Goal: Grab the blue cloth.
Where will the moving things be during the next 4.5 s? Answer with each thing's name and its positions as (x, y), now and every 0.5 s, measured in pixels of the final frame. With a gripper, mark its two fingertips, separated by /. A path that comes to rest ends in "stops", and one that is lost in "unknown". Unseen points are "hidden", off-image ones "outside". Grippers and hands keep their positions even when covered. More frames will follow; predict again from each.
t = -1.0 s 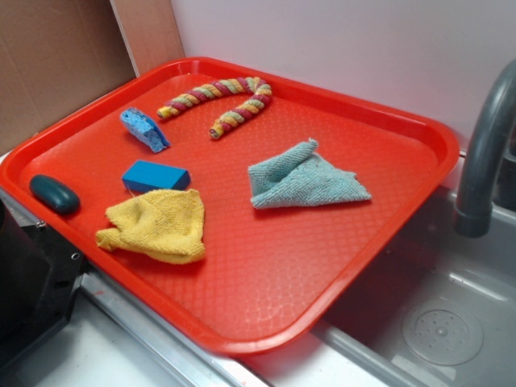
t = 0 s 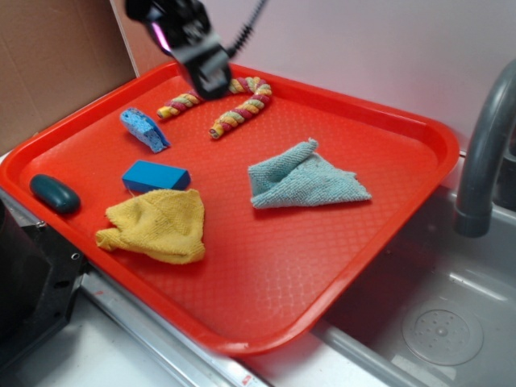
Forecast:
light blue cloth: (305, 179) (305, 179) (305, 179) (305, 180) (306, 182) (304, 183) (278, 186) (175, 112) (93, 56) (100, 11)
robot's right gripper: (184, 54)/(215, 85) (264, 124)/(291, 158) (274, 154)/(295, 186) (270, 154)/(290, 187) (305, 161)/(323, 196) (331, 173)/(345, 203) (302, 173)/(310, 186) (183, 92)/(195, 98) (108, 48)/(123, 50) outside

